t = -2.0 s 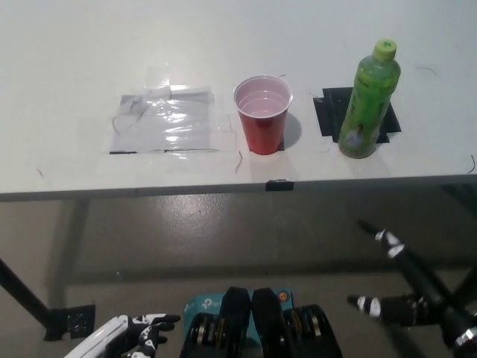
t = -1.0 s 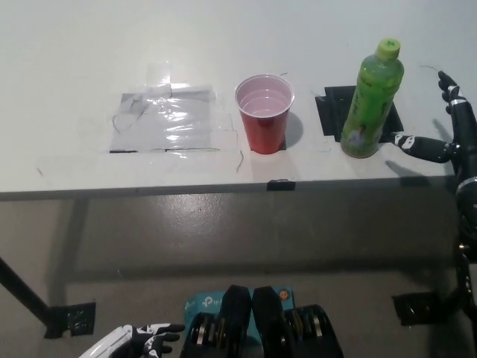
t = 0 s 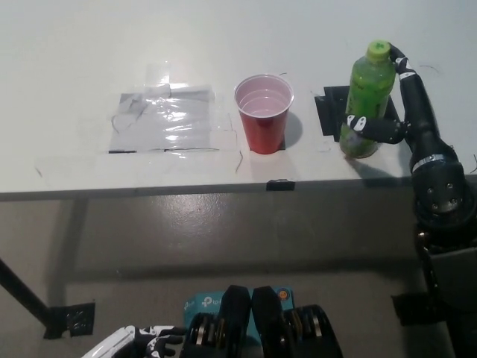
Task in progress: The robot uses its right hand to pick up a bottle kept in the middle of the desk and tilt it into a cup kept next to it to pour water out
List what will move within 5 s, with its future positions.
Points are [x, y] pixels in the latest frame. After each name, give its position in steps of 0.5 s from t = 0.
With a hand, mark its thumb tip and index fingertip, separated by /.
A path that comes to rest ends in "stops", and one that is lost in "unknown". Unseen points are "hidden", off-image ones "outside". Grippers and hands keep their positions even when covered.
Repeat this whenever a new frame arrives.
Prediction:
green plastic bottle: [367, 102] [370, 102] [365, 100] [362, 96] [359, 91] [367, 78] [374, 74] [355, 95] [340, 98] [352, 77] [353, 87]
left robot hand: [183, 339]/[189, 331] [185, 343]/[192, 333] [187, 346]/[195, 335] [189, 348]/[197, 337] stops
right robot hand: [344, 118]/[388, 44] [351, 121]/[397, 52] [344, 123]/[388, 57] [339, 124]/[380, 71] [337, 98]/[376, 60] [346, 71]/[386, 44] [354, 77]/[385, 43] [337, 112]/[343, 64] [327, 119]/[315, 70] [343, 102]/[323, 54] [345, 111]/[320, 69]

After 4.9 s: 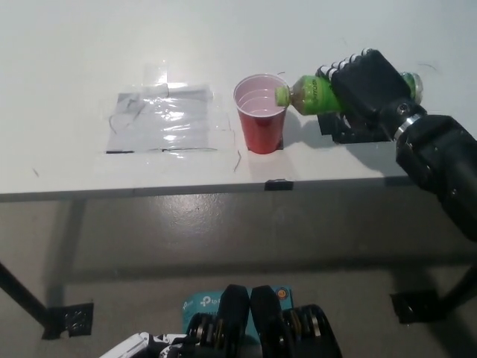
green plastic bottle: [352, 92] [357, 69] [360, 61] [356, 54] [359, 53] [352, 95] [357, 106] [381, 82] [386, 69] [382, 84] [405, 89]
left robot hand: [189, 348]/[198, 338] [190, 346]/[199, 336] [190, 345]/[199, 336] [190, 346]/[199, 336] [194, 349]/[203, 340] [195, 351]/[203, 342] [196, 356]/[204, 347] [196, 357]/[205, 352] [196, 357]/[204, 353] [195, 357]/[203, 350] [193, 357]/[202, 347]
right robot hand: [344, 116]/[319, 72] [349, 92]/[322, 54] [348, 84]/[321, 53] [345, 73]/[316, 47] [346, 73]/[328, 31] [333, 105]/[345, 60] [337, 106]/[370, 74] [361, 77]/[406, 57] [364, 65]/[411, 43] [360, 82]/[404, 56] [384, 84]/[434, 69]

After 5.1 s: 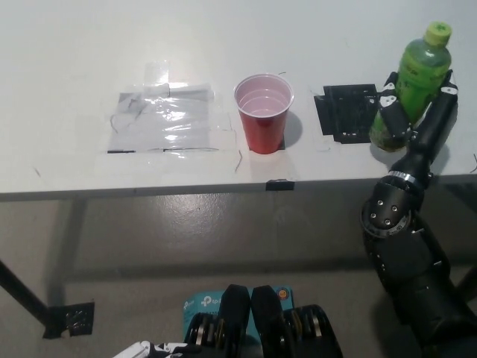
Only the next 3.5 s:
green plastic bottle: [411, 89] [406, 97] [392, 107] [384, 101] [347, 109] [345, 113] [342, 114] [338, 116]
left robot hand: [193, 356]/[201, 347] [192, 354]/[201, 344] [191, 349]/[199, 340] [190, 348]/[198, 338] [190, 348]/[198, 338] [188, 355]/[196, 345] [184, 353]/[192, 342] [183, 351]/[190, 340]
right robot hand: [390, 84]/[442, 72] [385, 92]/[439, 74] [369, 109]/[422, 72] [348, 131]/[413, 79] [347, 141]/[407, 83] [361, 161]/[418, 95] [373, 225]/[421, 159] [371, 293]/[402, 238]

